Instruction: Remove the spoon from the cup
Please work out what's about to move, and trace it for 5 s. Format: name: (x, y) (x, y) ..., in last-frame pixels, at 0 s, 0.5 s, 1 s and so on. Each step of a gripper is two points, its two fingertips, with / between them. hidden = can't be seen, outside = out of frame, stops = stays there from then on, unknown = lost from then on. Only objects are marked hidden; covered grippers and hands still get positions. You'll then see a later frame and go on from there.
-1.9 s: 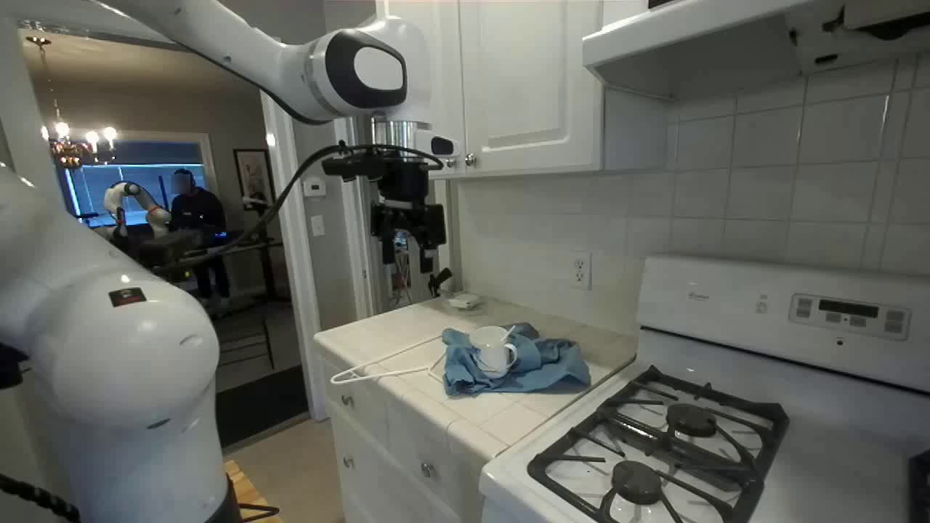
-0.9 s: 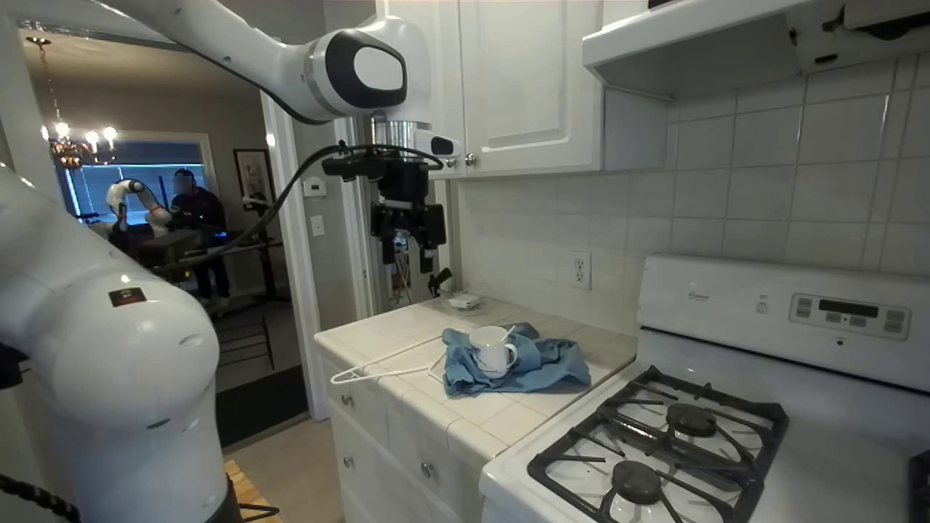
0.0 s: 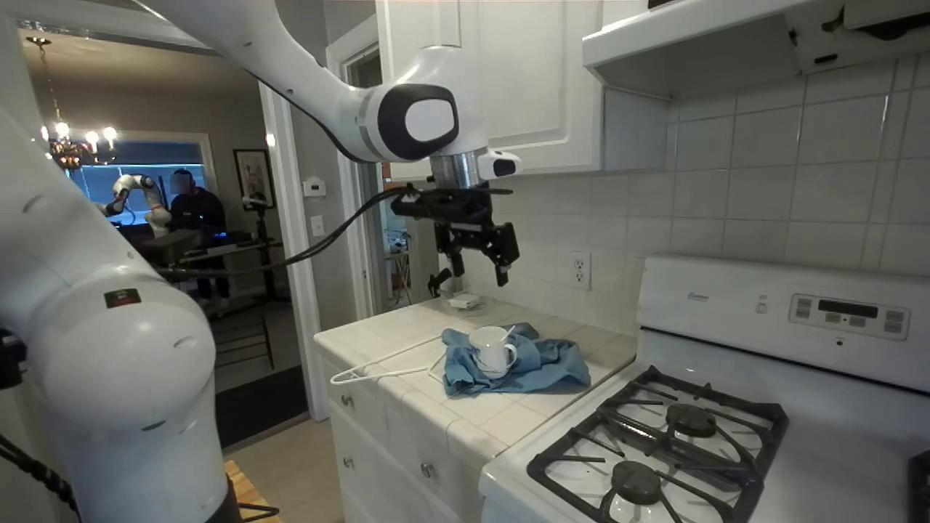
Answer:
gripper: (503, 283)/(464, 275) (520, 287)/(481, 273) (525, 311)/(488, 295) (528, 317)/(492, 301) (535, 314)/(499, 296) (540, 319)/(503, 301) (541, 326)/(506, 307) (533, 326)/(505, 310) (525, 335)/(500, 321) stops

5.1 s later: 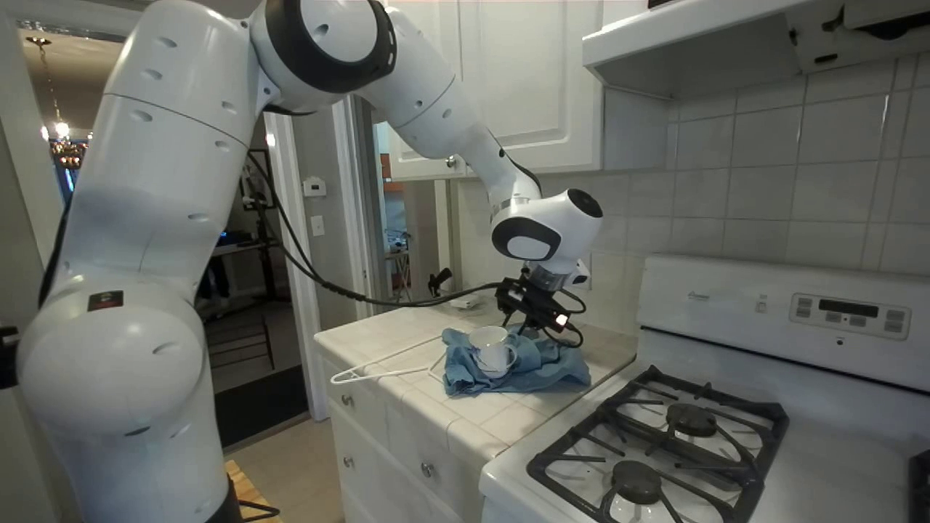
white plastic spoon: (500, 346) (500, 345) (500, 345) (499, 339) (503, 325) (519, 299) (536, 298) (535, 311) (535, 312) (534, 321) (534, 335)
gripper: (520, 334)/(505, 325) (515, 334)/(506, 329) (512, 332)/(504, 327) (505, 326)/(504, 326) (507, 319)/(506, 318) (529, 279)/(528, 278) (555, 278)/(554, 277) (553, 298)/(552, 297) (551, 301)/(550, 300) (549, 311)/(548, 310) (551, 338)/(547, 330)

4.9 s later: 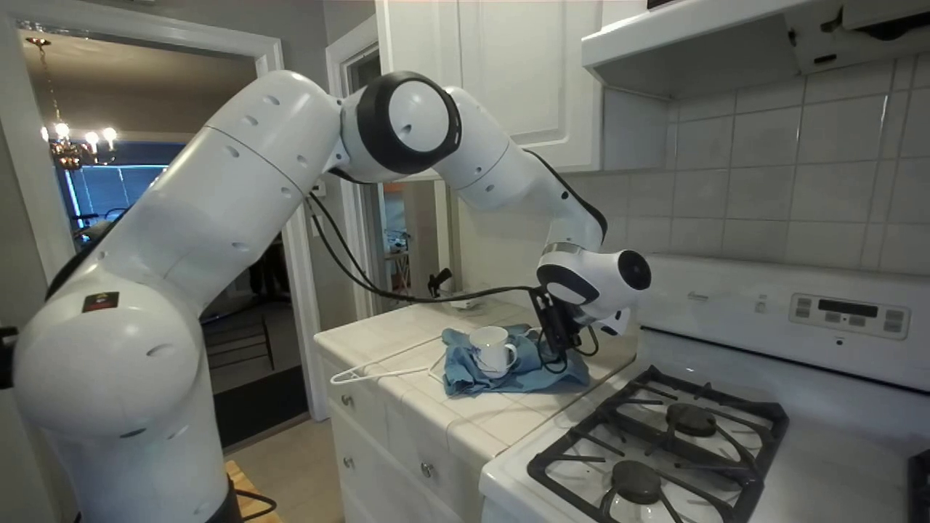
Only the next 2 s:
gripper: (549, 334)/(547, 328) (564, 350)/(547, 331) (568, 354)/(536, 338) (575, 332)/(541, 323) (543, 290)/(509, 282)

